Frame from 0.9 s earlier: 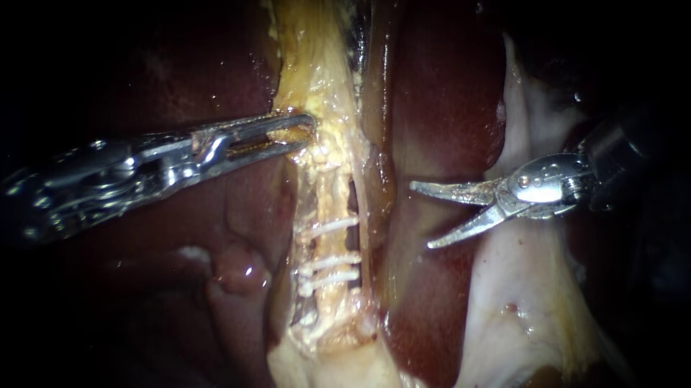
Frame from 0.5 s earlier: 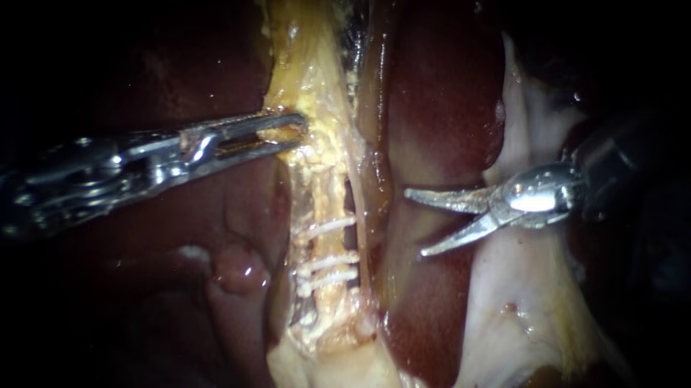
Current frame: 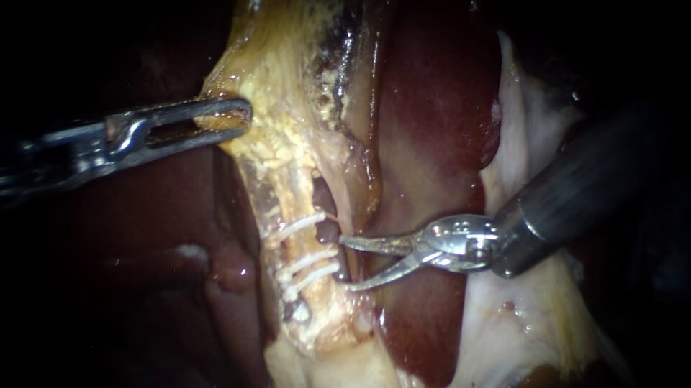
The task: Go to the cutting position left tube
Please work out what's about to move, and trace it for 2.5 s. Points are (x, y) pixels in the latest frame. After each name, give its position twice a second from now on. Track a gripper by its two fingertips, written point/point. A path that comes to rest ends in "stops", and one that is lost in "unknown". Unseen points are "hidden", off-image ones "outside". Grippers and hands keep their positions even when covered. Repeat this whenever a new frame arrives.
pale tissue tube with white clips: (296, 237) (294, 238) (288, 239) (282, 239) stops
right gripper: (339, 239)/(348, 288) (320, 228)/(330, 275) (311, 239)/(309, 286) (298, 248)/(289, 295) (276, 250)/(267, 299) (229, 246)/(243, 285)

